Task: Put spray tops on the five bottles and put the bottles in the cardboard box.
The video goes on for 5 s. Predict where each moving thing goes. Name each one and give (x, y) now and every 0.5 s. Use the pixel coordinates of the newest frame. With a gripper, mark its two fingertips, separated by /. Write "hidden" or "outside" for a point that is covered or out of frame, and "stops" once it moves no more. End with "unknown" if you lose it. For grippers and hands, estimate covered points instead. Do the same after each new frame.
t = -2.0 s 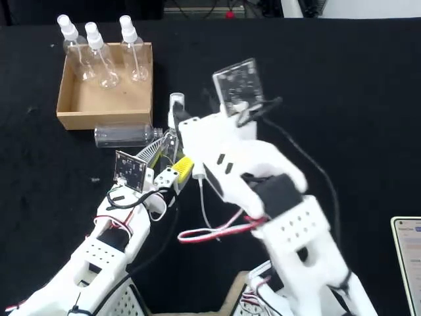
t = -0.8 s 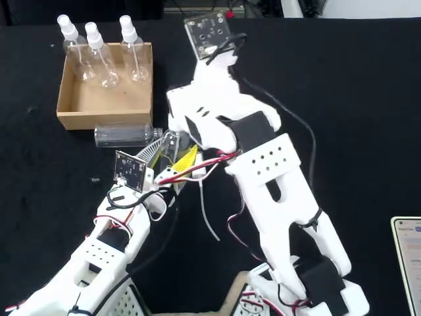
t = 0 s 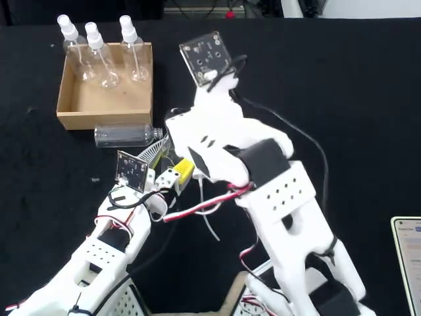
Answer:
clear bottle with white spray top: (176, 136) (176, 136) (175, 135) (175, 134) (176, 134) (176, 135) (170, 134) (142, 124) (106, 103) (108, 109) (141, 127)
left gripper: (171, 134)/(199, 147) (171, 134)/(199, 147) (169, 133)/(197, 145) (170, 133)/(197, 145) (169, 132)/(197, 145) (169, 132)/(197, 145) (164, 131)/(192, 142) (133, 123)/(165, 125) (97, 102)/(131, 98) (100, 106)/(132, 103) (132, 124)/(163, 127)
right gripper: (168, 113)/(176, 109) (170, 111)/(177, 107) (169, 109)/(176, 104) (169, 107)/(176, 102) (174, 100)/(181, 96) (220, 94)/(227, 92) (227, 113)/(233, 112) (218, 128)/(224, 127) (214, 133)/(220, 132) (220, 131)/(225, 130) (224, 130)/(230, 129)

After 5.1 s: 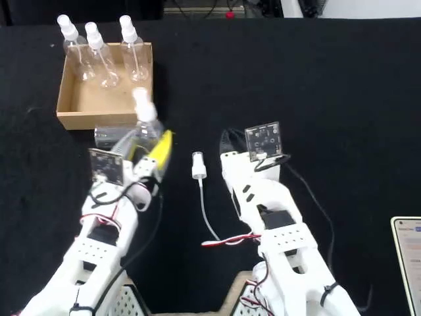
clear bottle with white spray top: (148, 130) (193, 149) (212, 122) (220, 125) (228, 127) (234, 129) (235, 130) stops
left gripper: (139, 127)/(170, 130) (186, 142)/(216, 155) (205, 118)/(234, 132) (213, 118)/(241, 132) (220, 118)/(249, 132) (227, 119)/(255, 132) (228, 120)/(257, 134) (229, 121)/(262, 141) (230, 121)/(266, 144) (231, 118)/(267, 142) (232, 114)/(268, 139)
right gripper: (224, 130)/(230, 129) (289, 118)/(295, 118) (305, 118)/(311, 118) (309, 118)/(315, 118) (313, 117)/(319, 117) (316, 116)/(322, 116) (316, 116)/(322, 116) (316, 116)/(322, 116) (315, 116)/(321, 116) stops

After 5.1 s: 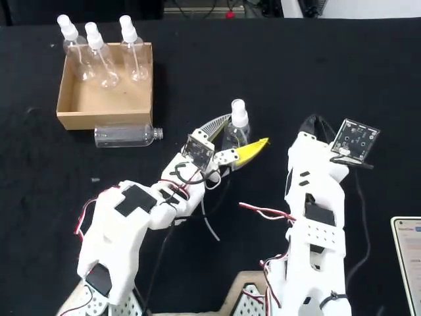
clear bottle with white spray top: (237, 132) (234, 128) (225, 122) (203, 115) (146, 92) (87, 70) (69, 62) (70, 65) (68, 76) stops
left gripper: (232, 114)/(268, 139) (227, 111)/(260, 128) (216, 104)/(247, 116) (195, 98)/(227, 110) (137, 78)/(169, 82) (75, 60)/(108, 59) (57, 55)/(88, 51) (57, 59)/(87, 55) (53, 66)/(83, 63) (55, 69)/(84, 65) (56, 72)/(85, 68)
right gripper: (311, 115)/(317, 115) (311, 115)/(317, 115) (308, 114)/(314, 114) (301, 113)/(307, 113) stops

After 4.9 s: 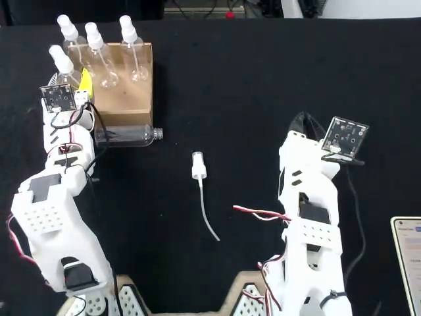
left gripper: (57, 72)/(85, 68) (56, 71)/(85, 67) (56, 71)/(86, 66) (55, 70)/(86, 65) (54, 72)/(89, 66) (53, 73)/(90, 67) (51, 75)/(90, 68) (38, 88)/(79, 79) (29, 124)/(74, 112) (47, 152)/(91, 146) (66, 137)/(111, 135)
right gripper: (300, 113)/(306, 113) (300, 113)/(306, 113) (300, 113)/(306, 113) (300, 113)/(306, 113) (300, 113)/(306, 113) (300, 113)/(306, 113) (300, 113)/(306, 113) (298, 112)/(304, 112) (283, 111)/(289, 111) (281, 114)/(286, 114) (280, 115)/(286, 115)

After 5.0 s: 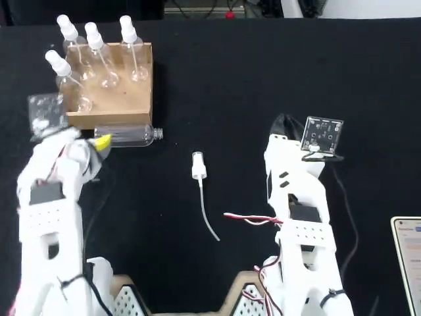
clear uncapped bottle: (128, 136) (128, 136) (128, 136) (128, 136) (128, 140) (129, 163) (130, 186) (131, 197) (131, 193) stops
left gripper: (66, 137)/(111, 135) (80, 129)/(122, 124) (90, 131)/(125, 117) (93, 137)/(126, 121) (94, 139)/(128, 122) (95, 141)/(130, 129) (95, 143)/(133, 136) (101, 150)/(135, 153) (115, 165)/(135, 188) (126, 174)/(138, 211) (135, 179)/(150, 214)

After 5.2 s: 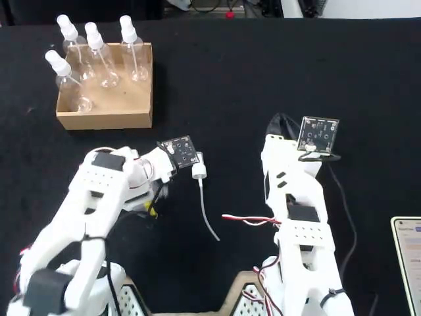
clear uncapped bottle: (131, 192) (129, 197) (129, 196) (129, 195) (129, 189) (124, 165) (124, 144) (128, 144) (131, 150) (134, 149) (135, 150)
left gripper: (139, 182)/(156, 216) (136, 179)/(149, 212) (133, 179)/(142, 208) (134, 182)/(143, 210) (136, 177)/(148, 204) (132, 148)/(149, 171) (123, 130)/(151, 141) (120, 134)/(151, 139) (121, 140)/(152, 145) (125, 135)/(157, 142) (126, 138)/(157, 144)
right gripper: (277, 114)/(283, 114) (277, 114)/(283, 114) (277, 114)/(283, 114) (277, 114)/(283, 114) (277, 114)/(283, 114) (277, 114)/(283, 114) (268, 118)/(274, 117) (237, 128)/(243, 127) (202, 139)/(210, 136) (194, 142)/(212, 137) (184, 149)/(207, 142)

